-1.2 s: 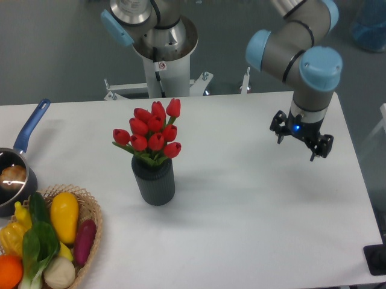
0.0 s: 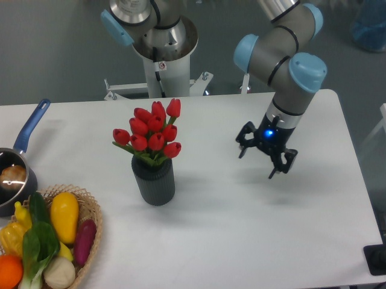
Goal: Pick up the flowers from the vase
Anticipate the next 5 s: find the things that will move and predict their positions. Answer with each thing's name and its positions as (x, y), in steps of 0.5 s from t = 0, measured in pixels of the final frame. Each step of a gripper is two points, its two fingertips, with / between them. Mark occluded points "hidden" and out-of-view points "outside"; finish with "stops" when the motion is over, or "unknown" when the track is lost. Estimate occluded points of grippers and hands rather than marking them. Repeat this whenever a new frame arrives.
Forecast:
red tulip bouquet: (150, 140) (150, 140) (150, 140) (146, 139) (149, 137) (150, 135) (150, 130) (150, 125) (153, 108) (154, 87) (205, 93)
dark gray ribbed vase: (154, 179) (154, 179) (154, 179) (154, 178) (154, 177) (154, 176) (153, 174) (153, 171) (152, 176) (150, 180) (150, 181)
gripper: (274, 172)/(246, 154) (234, 176)/(206, 154) (199, 175)/(176, 151) (177, 169)/(156, 145) (185, 162)/(163, 139) (178, 154)/(156, 129) (154, 155)/(143, 139) (157, 139)/(157, 139) (159, 123)/(159, 123) (161, 95)/(161, 95) (187, 85)/(187, 85)

